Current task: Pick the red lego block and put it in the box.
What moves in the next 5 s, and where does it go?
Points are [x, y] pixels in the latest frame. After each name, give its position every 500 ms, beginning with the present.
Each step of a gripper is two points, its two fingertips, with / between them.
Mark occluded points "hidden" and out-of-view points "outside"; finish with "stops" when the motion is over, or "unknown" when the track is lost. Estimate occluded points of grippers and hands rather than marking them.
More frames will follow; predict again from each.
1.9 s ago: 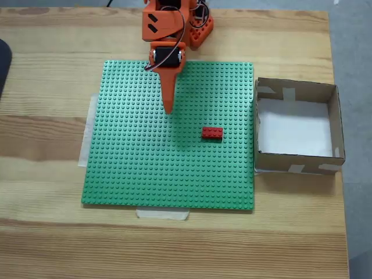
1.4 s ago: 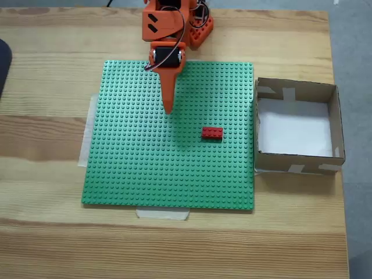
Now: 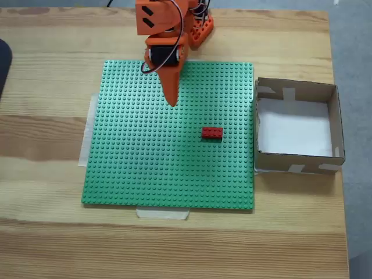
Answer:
orange gripper: [173, 106]/[173, 104] [187, 111]/[187, 108] [203, 117]/[202, 114] [208, 126]/[208, 120] [208, 130]/[208, 122] [208, 134]/[208, 122] [209, 137]/[208, 123] [211, 139]/[210, 124] [211, 141]/[210, 126] [211, 143]/[210, 128] [212, 144]/[211, 129]

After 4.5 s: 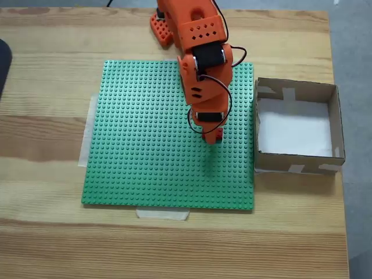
red lego block: [212, 133] [212, 133] [212, 133] [212, 133] [213, 131] [217, 127] [234, 121] [254, 115] [275, 109] [294, 105] [299, 107]
orange gripper: [211, 143]/[210, 128] [212, 144]/[211, 129] [212, 144]/[212, 130] [212, 141]/[212, 130] [213, 137]/[212, 128] [217, 133]/[216, 123] [236, 127]/[234, 117] [257, 121]/[253, 111] [279, 114]/[274, 105] [300, 109]/[293, 101] [306, 111]/[298, 104]

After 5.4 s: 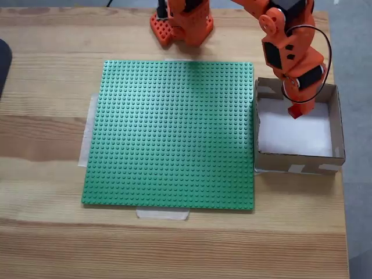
red lego block: [300, 109] [297, 121] [294, 133] [292, 138] stops
orange gripper: [307, 112]/[299, 105] [291, 109]/[285, 104] [275, 106]/[272, 103] [230, 109]/[229, 107] [186, 108]/[186, 107] [174, 107]/[174, 106] stops

